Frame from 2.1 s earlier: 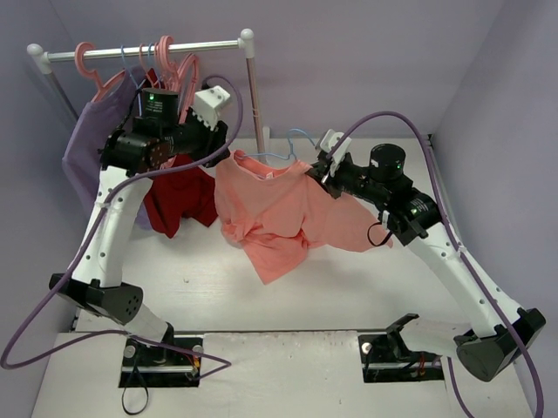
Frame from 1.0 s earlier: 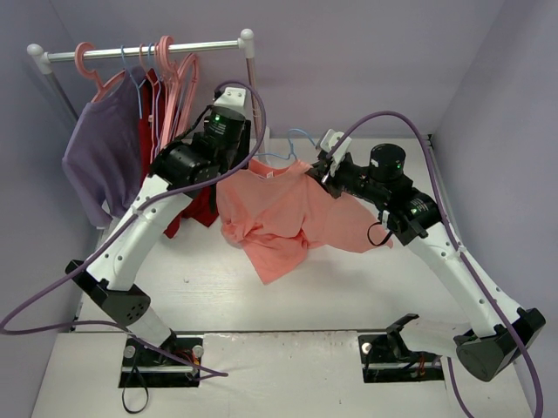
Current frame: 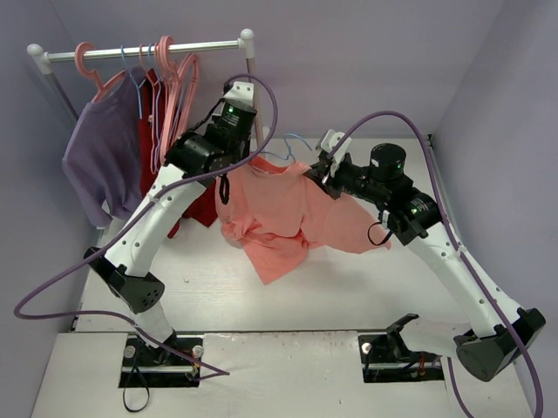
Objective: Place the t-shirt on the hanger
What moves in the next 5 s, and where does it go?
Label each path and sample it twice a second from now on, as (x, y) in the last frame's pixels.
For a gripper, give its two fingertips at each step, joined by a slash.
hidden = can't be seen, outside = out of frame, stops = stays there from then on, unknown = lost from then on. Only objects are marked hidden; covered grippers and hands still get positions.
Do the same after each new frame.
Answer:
salmon pink t-shirt: (285, 213) (278, 202) (268, 205) (275, 203) (276, 200) (275, 201) (272, 203) (274, 204) (274, 205) stops
light blue hanger: (287, 165) (277, 143) (264, 145) (269, 144) (274, 141) (274, 146) (274, 150) (273, 153) (272, 155) (273, 158) (274, 161)
robot's left gripper: (235, 146)/(237, 146) (221, 81)/(224, 81) (248, 119)/(251, 120) (248, 131)/(250, 132) (226, 118)/(239, 125) (204, 130)/(214, 142) (229, 150)/(233, 163) (233, 158)/(235, 167) (236, 165)/(237, 168) (239, 171)/(241, 180) (241, 178)/(241, 181)
robot's right gripper: (303, 171)/(305, 168) (290, 97)/(292, 93) (277, 152)/(278, 149) (286, 145)/(288, 142) (291, 143)/(292, 140) (290, 148)/(291, 145) (290, 151)/(292, 148) (289, 155)/(290, 151) (289, 156)/(290, 153) (289, 160)/(290, 157) (290, 161)/(291, 158)

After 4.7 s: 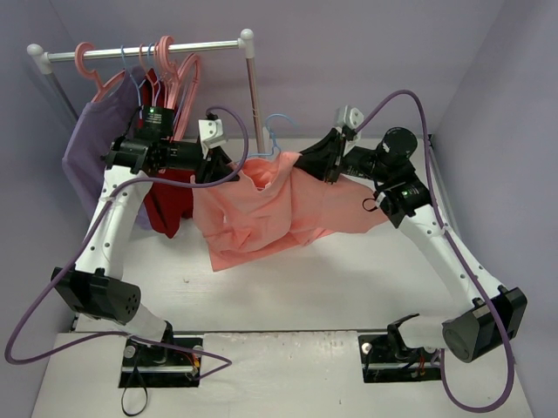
salmon pink t-shirt: (274, 207) (274, 210) (265, 211) (263, 214) (261, 202) (250, 151) (228, 155) (215, 181) (216, 189) (227, 175) (229, 178)
light blue hanger: (273, 159) (275, 162) (274, 162) (289, 170) (283, 142) (239, 50) (210, 59) (192, 81) (192, 83) (209, 77) (211, 89)
robot's left gripper: (239, 172)/(240, 179) (241, 179)/(241, 182) (234, 186)/(234, 188) (229, 180)/(230, 182) (238, 181)/(240, 183) (198, 103)/(201, 105) (168, 90)/(172, 92) (166, 154)/(169, 155) (184, 124)/(187, 124) (201, 114)/(204, 114) (182, 119)/(207, 120)
robot's right gripper: (289, 160)/(290, 157) (291, 164)/(292, 161) (305, 176)/(313, 156) (333, 167)/(350, 147) (349, 157)/(371, 141) (382, 134)/(414, 123) (380, 141)/(411, 132) (374, 151)/(403, 144) (369, 156)/(397, 149) (368, 164)/(396, 156) (368, 166)/(397, 158)

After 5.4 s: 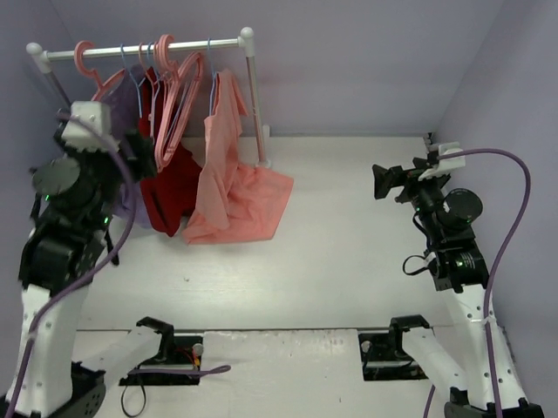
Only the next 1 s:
robot's left gripper: (115, 138)/(152, 138) (76, 242)/(114, 235) (88, 248)/(125, 241)
robot's right gripper: (375, 167)/(415, 160) (391, 191)/(435, 185) (395, 192)/(438, 190)

